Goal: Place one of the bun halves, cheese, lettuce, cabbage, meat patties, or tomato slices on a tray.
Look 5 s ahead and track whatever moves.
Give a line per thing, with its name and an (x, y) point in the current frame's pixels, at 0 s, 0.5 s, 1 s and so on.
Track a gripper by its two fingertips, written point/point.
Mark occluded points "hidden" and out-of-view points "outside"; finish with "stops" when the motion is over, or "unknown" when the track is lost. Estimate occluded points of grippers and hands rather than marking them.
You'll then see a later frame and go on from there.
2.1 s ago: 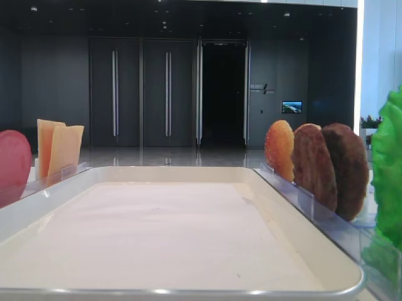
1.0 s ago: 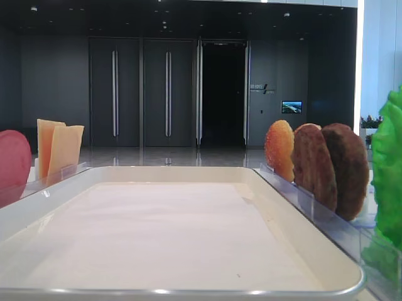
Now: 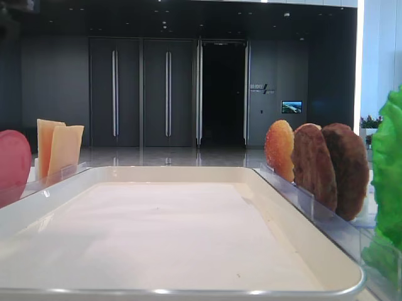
toasted bottom bun half: hidden hidden hidden hidden hidden hidden hidden hidden hidden (15, 21) (59, 3)

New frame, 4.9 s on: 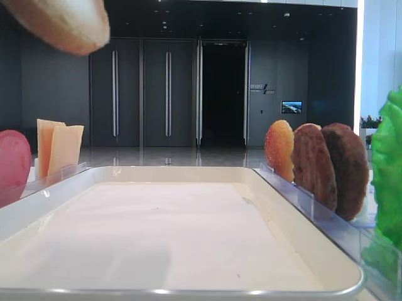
toasted bottom bun half: (50, 3) (105, 0) (41, 35) (28, 51) (77, 39) (114, 50) (119, 129) (132, 144) (129, 157) (153, 159) (167, 186)
robot's left gripper: outside outside outside outside (60, 11)/outside (98, 36)/(105, 18) (102, 127)/(110, 112) (116, 133)/(124, 117) (114, 146)/(122, 130) (119, 165)/(128, 150) (154, 169)/(164, 155)

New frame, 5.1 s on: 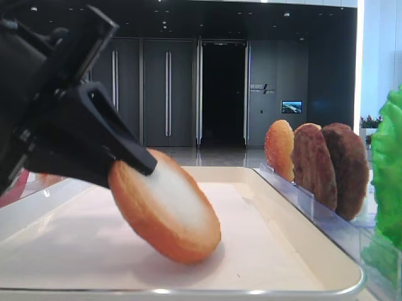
toasted bottom bun half: (165, 206) (174, 219) (171, 221) (172, 222) (172, 222) (170, 223) (160, 227) (152, 238) (151, 242) (150, 247) (150, 248)
robot's left gripper: (152, 196)/(163, 182) (157, 213)/(167, 199) (153, 217)/(164, 204) (152, 218)/(164, 203) (152, 218)/(164, 203) (151, 220)/(163, 205) (132, 225)/(153, 202) (114, 245)/(166, 187) (110, 250)/(165, 190) (104, 227)/(158, 171) (76, 185)/(134, 131)

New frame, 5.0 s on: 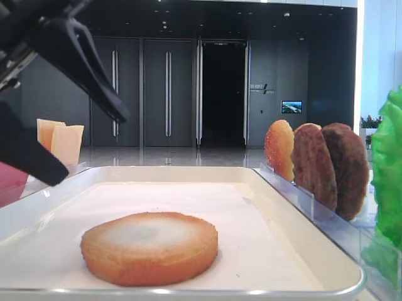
robot's left gripper: (76, 185)/(134, 131) (53, 54)/(104, 2) outside outside stops

